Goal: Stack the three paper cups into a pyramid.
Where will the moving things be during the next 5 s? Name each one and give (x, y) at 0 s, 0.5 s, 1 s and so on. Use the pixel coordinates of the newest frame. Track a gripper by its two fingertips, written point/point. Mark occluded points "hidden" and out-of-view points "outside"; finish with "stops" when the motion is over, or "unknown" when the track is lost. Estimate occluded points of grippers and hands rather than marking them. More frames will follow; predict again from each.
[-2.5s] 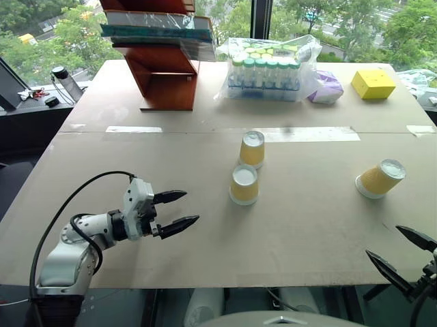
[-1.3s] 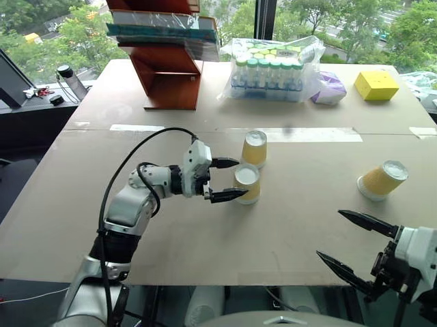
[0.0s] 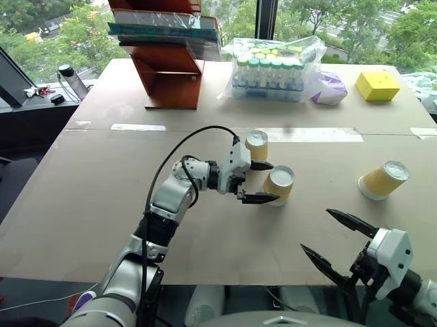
yellow paper cup: (278, 186) (287, 187) (249, 179) (247, 184) (244, 184) stops
yellow paper cup: (382, 179) (382, 179) (382, 179) (382, 179) (381, 179) (380, 177) (375, 173) (371, 173) (373, 174) (375, 175) (377, 176)
left gripper: (274, 166)/(280, 197) (288, 170)/(294, 191) (249, 163)/(253, 183) (243, 168)/(249, 189) (228, 168)/(233, 196) (227, 164)/(226, 202) (229, 157)/(231, 195) (228, 162)/(231, 199) (229, 163)/(232, 199) (230, 164)/(234, 200) (232, 163)/(236, 201)
right gripper: (326, 209)/(300, 244) (336, 217)/(306, 249) (334, 217)/(303, 247) (341, 211)/(308, 239) (380, 188)/(343, 202) (403, 168)/(383, 166) (392, 163)/(374, 159) (382, 164)/(361, 162) (386, 165)/(365, 163) (390, 165)/(368, 163) (391, 164)/(369, 162)

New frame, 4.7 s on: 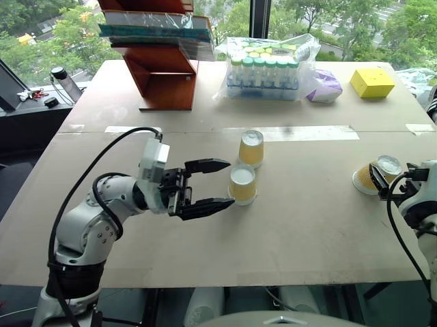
yellow paper cup: (376, 175) (377, 176) (352, 179) (309, 184) (274, 189) stops
yellow paper cup: (253, 150) (253, 150) (253, 150) (253, 150) (253, 150) (253, 150) (253, 150) (253, 145) (253, 139) (256, 125) (261, 150)
left gripper: (231, 164)/(235, 200) (233, 164)/(237, 202) (220, 166)/(224, 201) (199, 167)/(203, 200) (183, 169)/(186, 199) (190, 165)/(195, 194) (213, 136)/(226, 157) (229, 130)/(240, 147) (243, 126)/(253, 139) (255, 112)/(264, 123) (264, 129)/(270, 152)
right gripper: (392, 166)/(369, 163) (390, 163)/(371, 161) (360, 163)/(344, 166) (310, 165)/(297, 177) (270, 166)/(258, 188) (272, 164)/(257, 196) (294, 157)/(277, 193) (327, 166)/(304, 203) (355, 176)/(326, 212) (378, 185)/(345, 222) (377, 187)/(345, 224)

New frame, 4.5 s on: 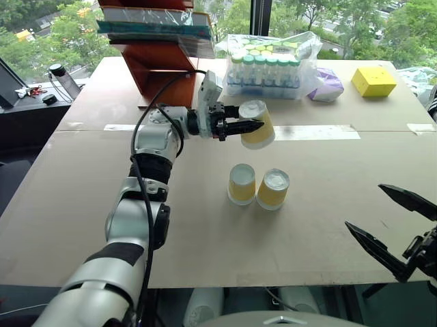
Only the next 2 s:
yellow paper cup: (256, 125) (261, 150) (264, 166) stops
left gripper: (255, 112)/(264, 123) (264, 129)/(270, 152) (260, 132)/(264, 160) (224, 139)/(231, 163) (190, 167)/(201, 187)
right gripper: (378, 185)/(345, 222) (377, 187)/(345, 224) (374, 187)/(343, 225) (373, 193)/(345, 228) (377, 201)/(351, 233)

